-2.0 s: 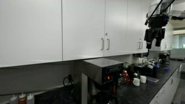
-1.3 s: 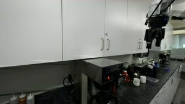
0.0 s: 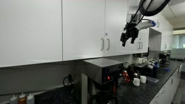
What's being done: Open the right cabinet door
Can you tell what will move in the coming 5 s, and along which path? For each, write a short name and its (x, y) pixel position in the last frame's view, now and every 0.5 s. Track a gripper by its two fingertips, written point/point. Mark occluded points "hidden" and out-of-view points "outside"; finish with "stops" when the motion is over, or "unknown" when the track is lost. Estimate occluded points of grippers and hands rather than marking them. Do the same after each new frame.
gripper: (131, 43)/(124, 46) (124, 43)/(116, 46) (119, 43)/(112, 46) stops

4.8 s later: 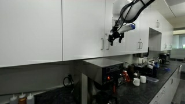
white cabinet door with metal handle: (116, 27) (116, 27) (116, 27) (116, 27) (116, 27) (116, 27) (116, 27) (117, 28) (119, 28) (122, 28) (125, 29)
gripper: (119, 42)/(112, 45) (119, 41)/(111, 44) (118, 42)/(111, 45) (115, 40)/(108, 44) (114, 39)/(107, 42) (115, 39)/(108, 42) (116, 39)/(109, 42) (120, 38)/(112, 42) (125, 37)/(117, 41) (130, 37)/(121, 41) (136, 37)/(127, 40)

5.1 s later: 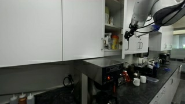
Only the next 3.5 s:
white cabinet door with metal handle: (125, 29) (129, 29) (132, 29) stops
gripper: (137, 37)/(128, 40) (145, 36)/(135, 39) (150, 35)/(140, 38) (155, 38)/(144, 40) (153, 38)/(143, 40) (146, 37)/(137, 40) (137, 40)/(129, 42) (131, 39)/(125, 38)

